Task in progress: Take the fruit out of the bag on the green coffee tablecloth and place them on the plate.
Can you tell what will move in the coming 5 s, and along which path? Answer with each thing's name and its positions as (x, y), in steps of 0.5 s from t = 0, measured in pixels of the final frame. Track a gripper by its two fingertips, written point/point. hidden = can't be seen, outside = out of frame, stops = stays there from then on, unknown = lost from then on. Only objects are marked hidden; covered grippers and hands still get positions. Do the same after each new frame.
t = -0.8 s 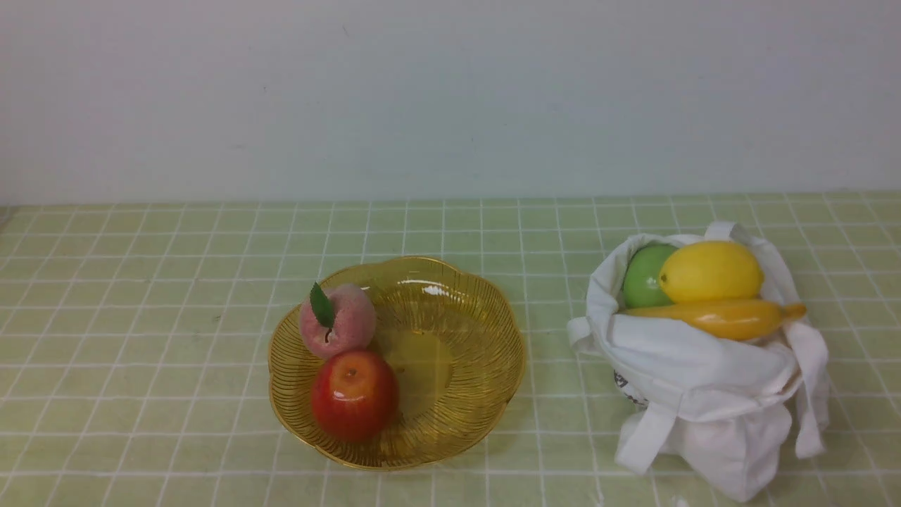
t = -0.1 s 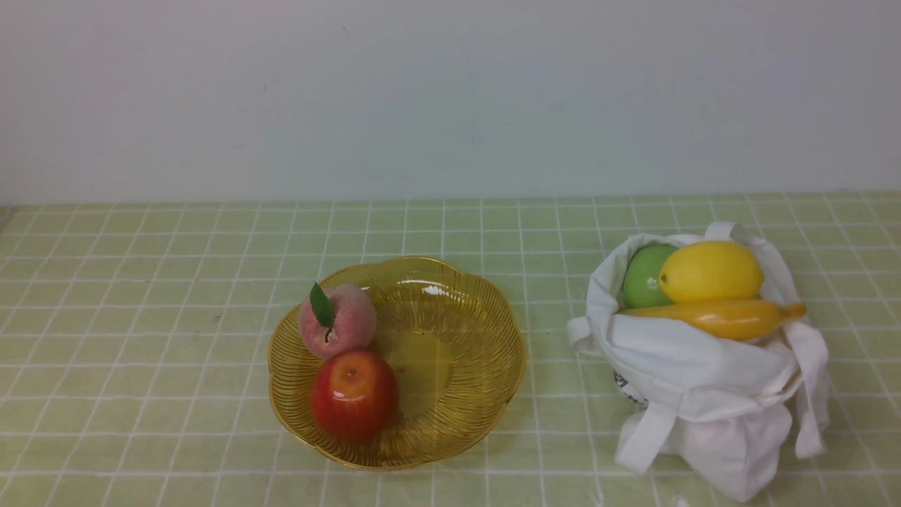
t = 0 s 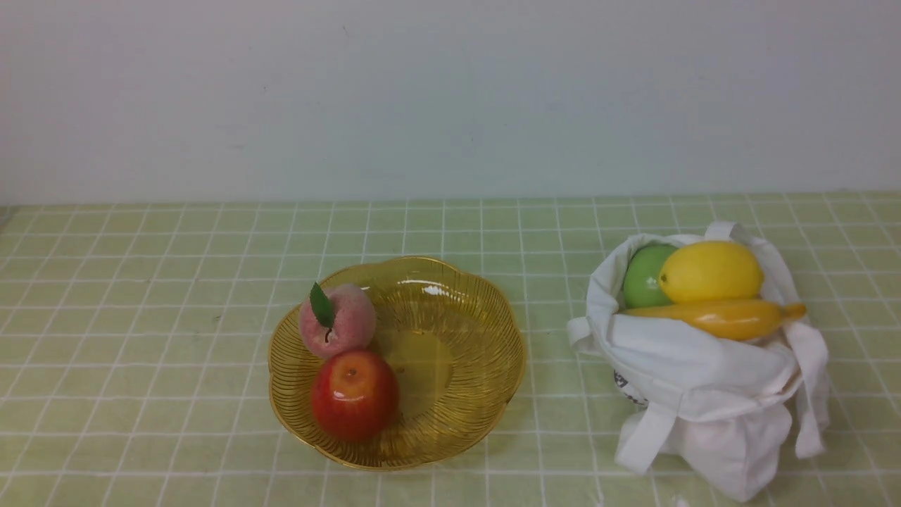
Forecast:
yellow lemon: (711, 275) (711, 275) (711, 275) (711, 275) (711, 275) (713, 273) (719, 270) (724, 266) (623, 298) (449, 353) (450, 379)
robot's right gripper: outside outside outside outside (738, 205)/(739, 203) (690, 262)/(720, 222) (672, 287)/(708, 235) (683, 295)/(711, 252) (555, 196)/(592, 159) (400, 339)/(440, 307) (402, 364)/(454, 329)

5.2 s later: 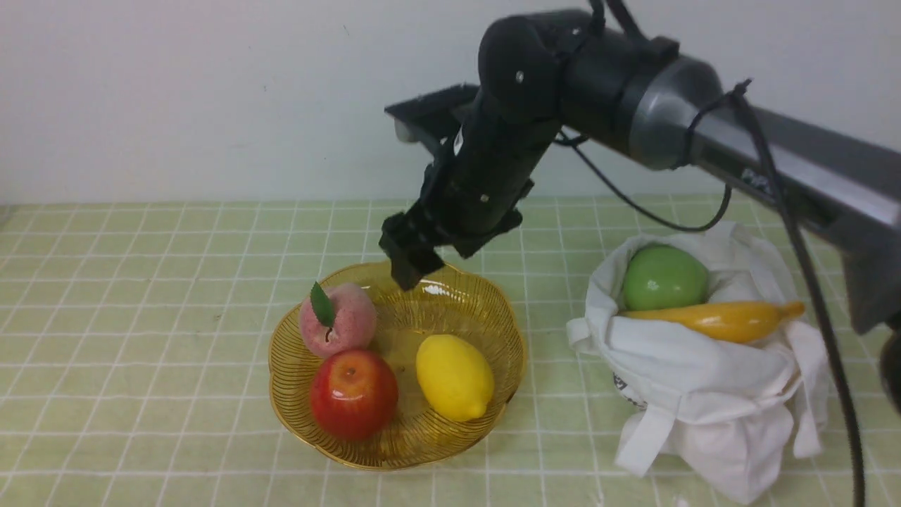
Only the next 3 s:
yellow lemon: (455, 377) (437, 366) stops
robot's right gripper: (404, 271)/(454, 242) (595, 75)/(595, 75) outside outside outside outside outside

